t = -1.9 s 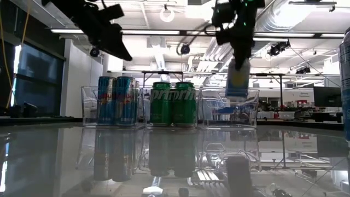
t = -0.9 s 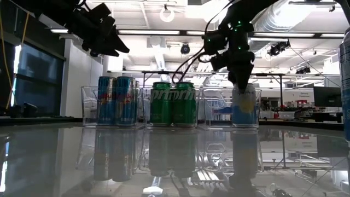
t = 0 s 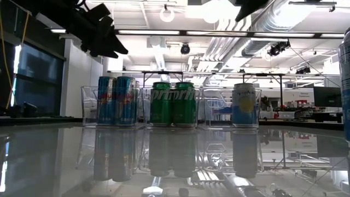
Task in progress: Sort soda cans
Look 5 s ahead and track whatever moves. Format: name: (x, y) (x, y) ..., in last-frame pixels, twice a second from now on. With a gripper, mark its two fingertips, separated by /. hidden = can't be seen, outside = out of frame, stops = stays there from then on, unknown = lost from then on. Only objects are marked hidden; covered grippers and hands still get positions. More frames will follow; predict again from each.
white and blue Spindrift can: (346, 85) (346, 85) (346, 85) (335, 83) (279, 70) (223, 56) (219, 83) (220, 101) (220, 105) stops
robot's left gripper: (118, 57)/(127, 53) (120, 55)/(128, 51) (120, 56)/(128, 52) (118, 61)/(126, 57) (118, 62)/(126, 58) (122, 57)/(130, 51) (124, 53)/(132, 46) stops
robot's right gripper: (236, 9)/(236, 22) outside outside/(342, 44) outside/(342, 67) (288, 58)/(269, 66) (219, 43)/(224, 47) (214, 74)/(219, 77) (213, 89)/(217, 91) (215, 92)/(218, 96) (212, 85)/(216, 89) (218, 43)/(218, 47)

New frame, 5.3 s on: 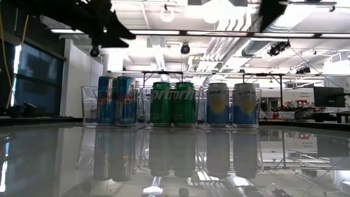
white and blue Spindrift can: hidden hidden hidden hidden hidden (340, 90) (315, 90) (273, 91) (231, 91) (214, 95) (214, 103)
robot's left gripper: (129, 47)/(135, 39) (136, 21)/(139, 11) (138, 23)/(142, 16) (140, 31)/(144, 24) stops
robot's right gripper: (257, 20)/(258, 33) (346, 22)/(342, 44) (344, 31)/(347, 48) outside outside outside (313, 61)/(311, 66) (256, 32)/(260, 38) (215, 55)/(222, 60) (210, 88)/(215, 90) (207, 90)/(211, 94)

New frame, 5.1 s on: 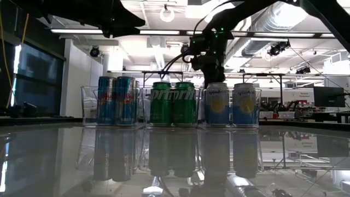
robot's left gripper: (140, 32)/(144, 24) (140, 33)/(144, 25) (139, 35)/(143, 26) (140, 31)/(144, 20) (140, 26)/(145, 11) (140, 29)/(145, 13) (139, 31)/(145, 16) stops
robot's right gripper: (207, 91)/(211, 95) (205, 90)/(210, 95) (209, 64)/(214, 66) (256, 21)/(257, 32) outside/(321, 46) outside outside outside outside outside outside

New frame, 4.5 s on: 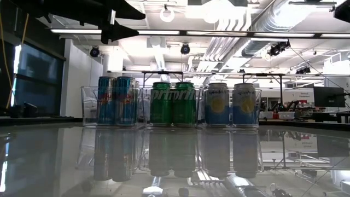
white and blue Spindrift can: hidden hidden hidden hidden hidden (297, 55) (239, 50) (237, 77) (235, 97) (235, 104) (235, 102)
robot's right gripper: outside outside outside outside outside (270, 31)/(265, 40) (229, 46)/(239, 50) (228, 80)/(238, 83) (226, 91)/(235, 94) (231, 102)/(240, 104) (229, 101)/(238, 104)

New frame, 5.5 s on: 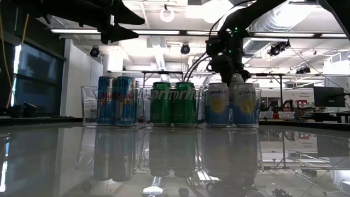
white and blue Spindrift can: (235, 94) (236, 103) stops
robot's left gripper: (139, 35)/(144, 23) (139, 35)/(144, 23) (139, 35)/(144, 23) (137, 38)/(142, 24) (117, 28)/(122, 16) (92, 19)/(93, 3) (81, 23)/(82, 7) (87, 32)/(84, 16) (96, 49)/(93, 34) (96, 61)/(93, 49) (95, 56)/(89, 42)
robot's right gripper: (226, 89)/(235, 93) (230, 97)/(238, 101) (228, 95)/(239, 102) (231, 67)/(237, 76) (244, 26)/(247, 40) (257, 12)/(253, 31) (271, 24)/(259, 44) (282, 21)/(267, 43) (280, 39)/(267, 62) (283, 44)/(267, 59) (284, 45)/(267, 59)

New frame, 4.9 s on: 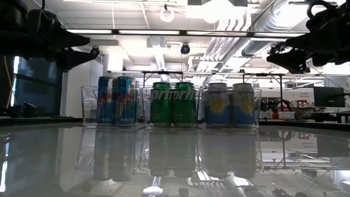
robot's left gripper: (95, 57)/(90, 43) (95, 56)/(89, 42) (94, 50)/(85, 32) (92, 50)/(86, 44) (91, 48)/(88, 46) stops
robot's right gripper: (284, 45)/(267, 59) (284, 45)/(267, 59) (284, 45)/(267, 59) (284, 45)/(267, 59) (284, 45)/(267, 59) (284, 45)/(267, 59) (284, 47)/(267, 60) (293, 54)/(275, 66) (289, 71)/(289, 71) stops

